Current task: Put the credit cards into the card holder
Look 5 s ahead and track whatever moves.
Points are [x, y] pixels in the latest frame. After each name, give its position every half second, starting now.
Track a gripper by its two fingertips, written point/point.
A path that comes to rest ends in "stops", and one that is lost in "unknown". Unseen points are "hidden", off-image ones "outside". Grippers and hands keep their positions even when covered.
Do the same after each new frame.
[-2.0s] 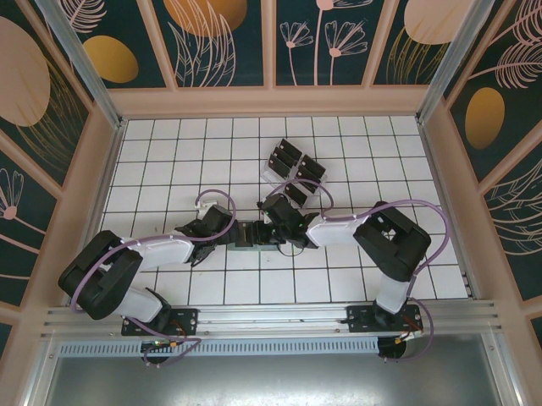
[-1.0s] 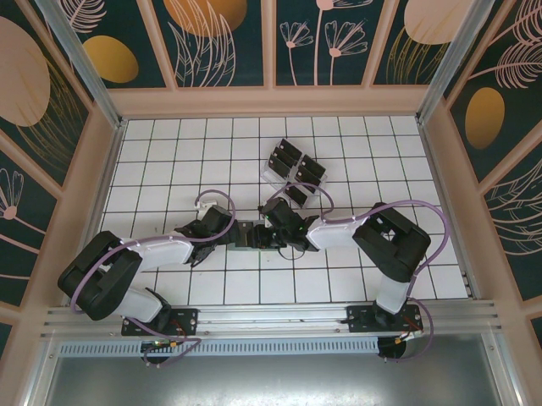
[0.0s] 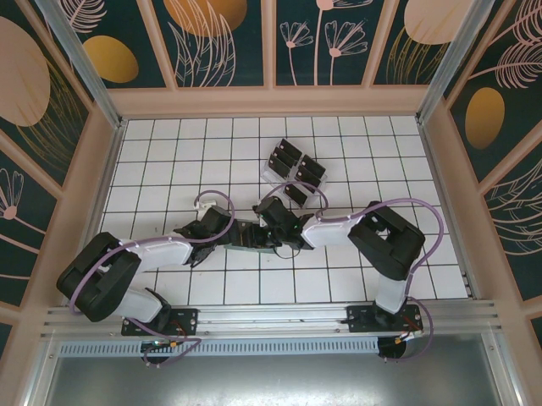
robot's left gripper: [202, 229]/[230, 226] [197, 221]/[226, 214] [197, 218]/[226, 211] [199, 221]/[228, 216] [207, 231]/[235, 228] [215, 238]/[242, 238] [220, 236]/[248, 237] [220, 236]/[248, 239] [220, 235]/[248, 238] [214, 237]/[242, 238] [209, 240]/[238, 239]
robot's right gripper: [244, 240]/[252, 240] [258, 218]/[266, 218] [263, 225]/[272, 224] [261, 227]/[270, 227] [256, 226]/[264, 227] [255, 225]/[263, 227] [255, 225]/[263, 227] [255, 225]/[262, 227] [249, 225]/[257, 227] stops

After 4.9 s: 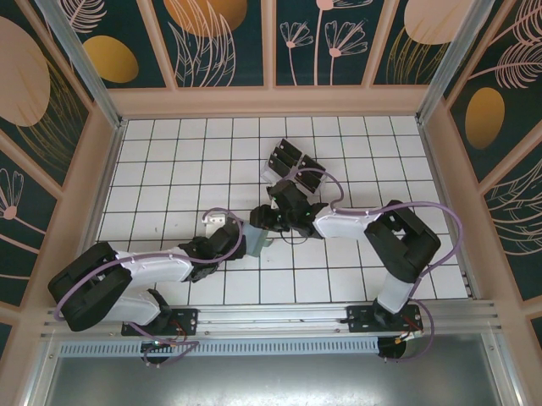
green card holder: [241, 235] [240, 236] [244, 233] [247, 230] [252, 226] stops
robot's left gripper: [209, 240]/[238, 239] [209, 240]/[237, 239] [208, 240]/[237, 239] [211, 233]/[240, 231] [215, 223]/[244, 223] [220, 222]/[249, 225] [225, 223]/[254, 227] [222, 226]/[251, 228] stops
robot's right gripper: [252, 220]/[260, 221] [244, 230]/[252, 232] [251, 233]/[260, 234] [258, 226]/[266, 228] [264, 220]/[272, 221] [267, 218]/[275, 217] [267, 217]/[275, 217] [269, 217]/[278, 218] [266, 215]/[274, 217] [267, 220]/[275, 222] [264, 217]/[272, 220]

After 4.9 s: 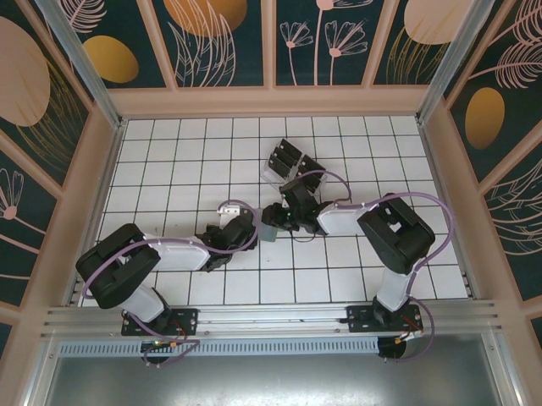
green card holder: [253, 224] [253, 224] [253, 224] [253, 224] [257, 227] [265, 235] stops
black credit card: hidden hidden hidden [243, 222] [246, 225] [254, 234] stops
robot's left gripper: [221, 228]/[250, 230] [220, 226]/[249, 227] [204, 212]/[234, 208] [204, 219]/[234, 216] [205, 215]/[235, 212] [206, 216]/[237, 213] [210, 217]/[240, 213] [213, 214]/[241, 209] stops
robot's right gripper: [264, 218]/[272, 220] [256, 212]/[264, 214] [238, 208]/[245, 210] [240, 210]/[248, 212] [249, 227]/[257, 227] [262, 240]/[270, 239] [277, 186]/[287, 185] [294, 182]/[303, 180] [292, 190]/[301, 188] [292, 191]/[298, 190] [291, 192]/[297, 190]

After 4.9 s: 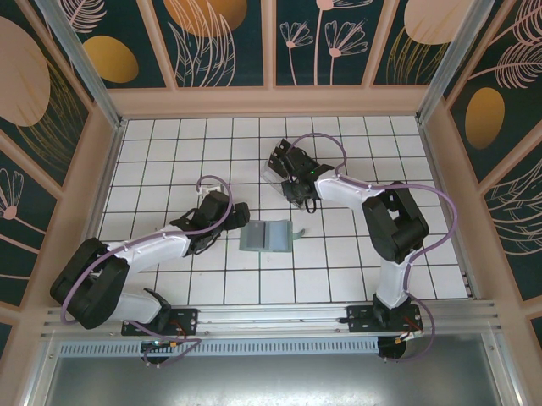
black credit card: [296, 195] [296, 195] [294, 194] [286, 197] [274, 203] [277, 214] [283, 226] [285, 228] [285, 228] [276, 224] [275, 225]
robot's left gripper: [215, 214]/[242, 209] [215, 215]/[242, 210] [215, 215]/[242, 210] [215, 216]/[242, 211] [214, 218]/[241, 214] [212, 221]/[240, 218] [220, 226]/[248, 226] [220, 228]/[248, 230] [216, 230]/[244, 232] stops
robot's right gripper: [292, 192]/[297, 190] [291, 191]/[296, 189] [292, 190]/[295, 189] [292, 184]/[292, 184] [278, 186]/[278, 186] [275, 220]/[275, 220] [287, 225]/[287, 225] [292, 223]/[292, 223] [290, 223]/[290, 223] [282, 220]/[282, 220] [281, 222]/[281, 222]

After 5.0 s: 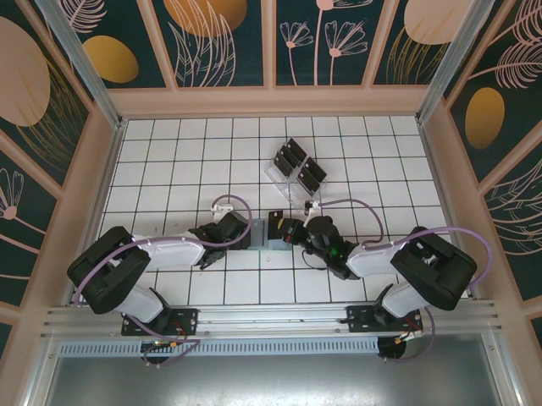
black credit card: [275, 225] [273, 226] [272, 228] [271, 231] [271, 235] [270, 235] [265, 234] [261, 234] [259, 234] stops
robot's right gripper: [281, 221]/[281, 221] [278, 222]/[278, 222] [277, 224]/[277, 224] [275, 226]/[275, 226] [278, 231]/[278, 231] [278, 233]/[278, 233] [272, 231]/[272, 231] [263, 227]/[266, 230] [262, 223]/[269, 226] [262, 225]/[268, 227] [257, 225]/[263, 226]

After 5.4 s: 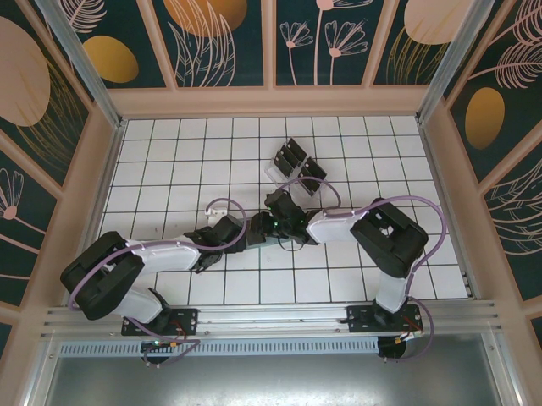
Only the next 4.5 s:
robot's right gripper: [253, 225]/[262, 226] [259, 229]/[269, 231] [262, 231]/[272, 233] [254, 213]/[264, 214] [253, 216]/[263, 216] [256, 223]/[267, 223] [257, 229]/[267, 229] stops

